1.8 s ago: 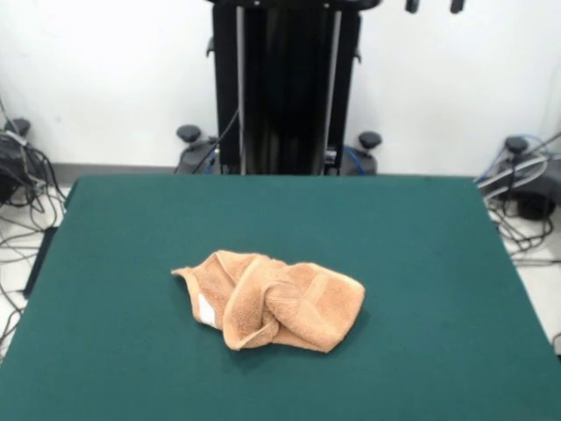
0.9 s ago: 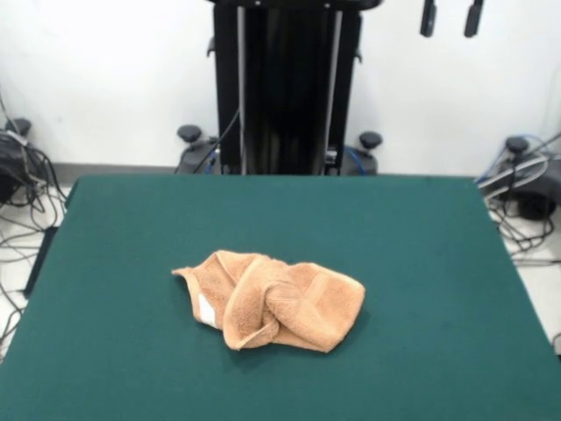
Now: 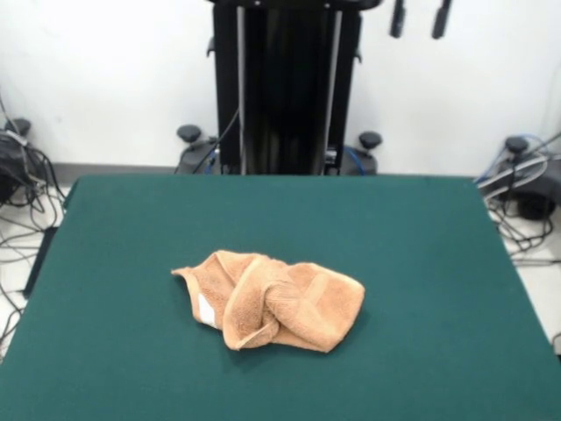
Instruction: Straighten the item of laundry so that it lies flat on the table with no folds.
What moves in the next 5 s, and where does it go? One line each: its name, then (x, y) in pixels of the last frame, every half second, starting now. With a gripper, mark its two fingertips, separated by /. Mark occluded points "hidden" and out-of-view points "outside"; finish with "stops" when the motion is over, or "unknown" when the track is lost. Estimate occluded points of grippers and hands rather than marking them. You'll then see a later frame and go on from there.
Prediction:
gripper: (454, 36)/(425, 36) (397, 35)/(367, 34) (381, 37)/(352, 35) (402, 59)/(376, 58) (398, 78)/(374, 78) (385, 91)/(363, 91) (373, 89)/(351, 89) (372, 82)/(351, 82) (393, 84)/(371, 84) (410, 97)/(387, 96) (427, 112)/(402, 111)

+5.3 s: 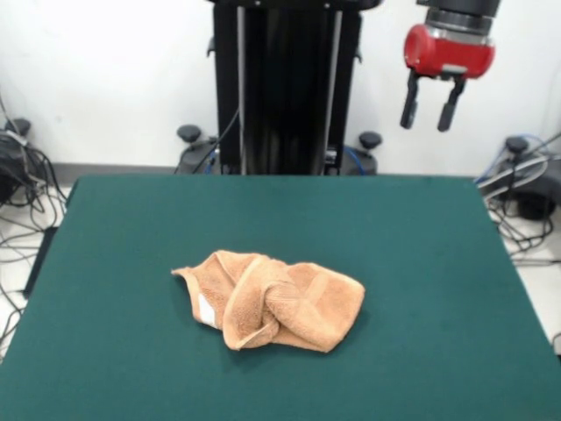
gripper: (441, 129)/(416, 127) (429, 153)/(402, 151) (341, 182)/(311, 179) (318, 192)/(289, 189) (339, 214)/(312, 213) (340, 235)/(313, 234) (326, 249)/(299, 248) (318, 253)/(291, 253) (319, 270)/(292, 271) (316, 280)/(290, 281) (309, 284)/(283, 285)

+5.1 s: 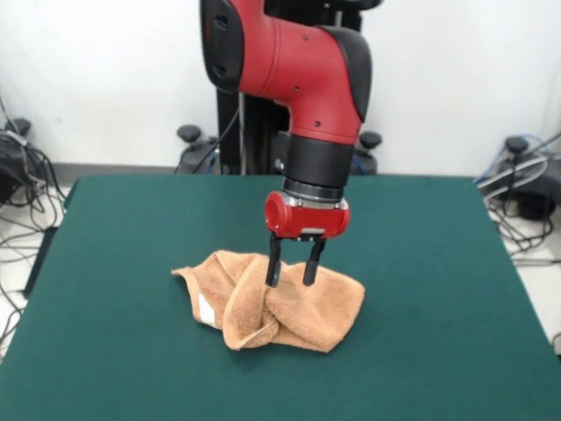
gripper: (307, 283)/(282, 285) (291, 281)/(266, 282) (277, 284)/(251, 284) (276, 286)/(250, 286) (278, 294)/(253, 295) (290, 301)/(266, 303) (290, 302)/(267, 304) (289, 302)/(265, 304) (289, 302)/(265, 304) (286, 302)/(262, 304) (284, 302)/(260, 303)

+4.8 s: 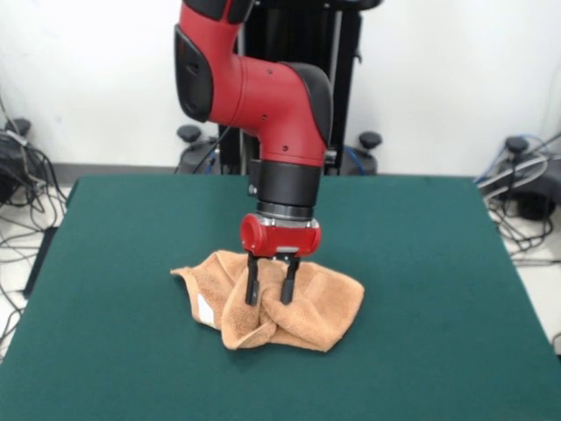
gripper: (285, 302)/(261, 303) (284, 302)/(260, 303) (280, 300)/(255, 301) (265, 297)/(239, 297) (261, 291)/(235, 292) (264, 290)/(237, 291) (264, 281)/(238, 282) (265, 279)/(239, 281) (266, 279)/(240, 281) (266, 279)/(240, 281) (263, 279)/(246, 281)

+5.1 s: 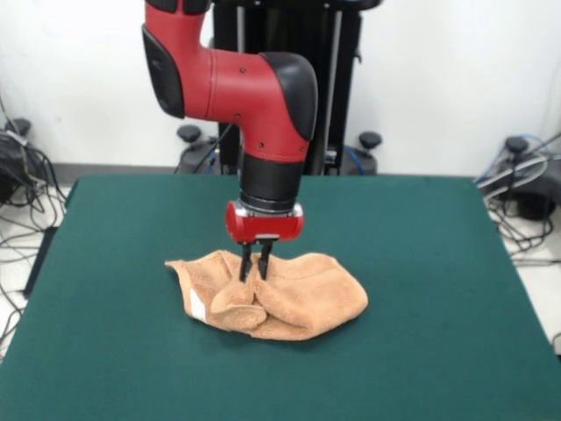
orange towel: (268, 294) (271, 296) (271, 296) (275, 283) (272, 263) (269, 239) (284, 208) (305, 189) (315, 214) (333, 213) (335, 209)
gripper: (260, 280)/(250, 280) (261, 281)/(259, 282) (262, 281)/(260, 281) (273, 249)/(271, 249) (277, 206)/(274, 206) (281, 172)/(279, 172) (292, 140)/(290, 140) (298, 108)/(296, 108) (305, 105)/(303, 105) (323, 102)/(320, 102) (325, 101)/(323, 101)

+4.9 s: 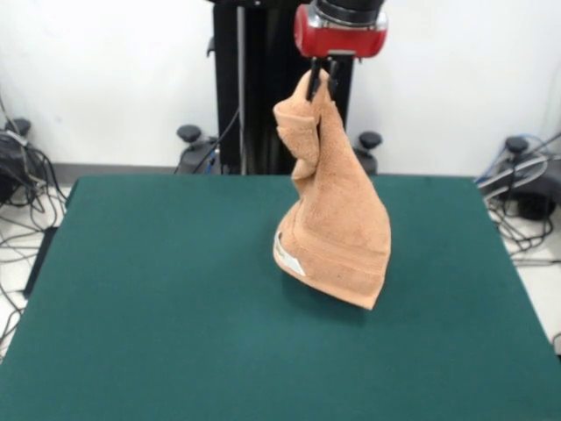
orange towel: (334, 209) (337, 208) (337, 208) (337, 209) (317, 250) stops
gripper: (325, 101)/(322, 101) (328, 101)/(325, 101) (328, 101)/(326, 101) (330, 102)/(324, 102) (341, 101)/(313, 102) (341, 101)/(313, 102) (349, 126)/(321, 128) (358, 186)/(334, 190) (343, 183)/(322, 187) (330, 175)/(309, 178) (311, 144)/(287, 146)

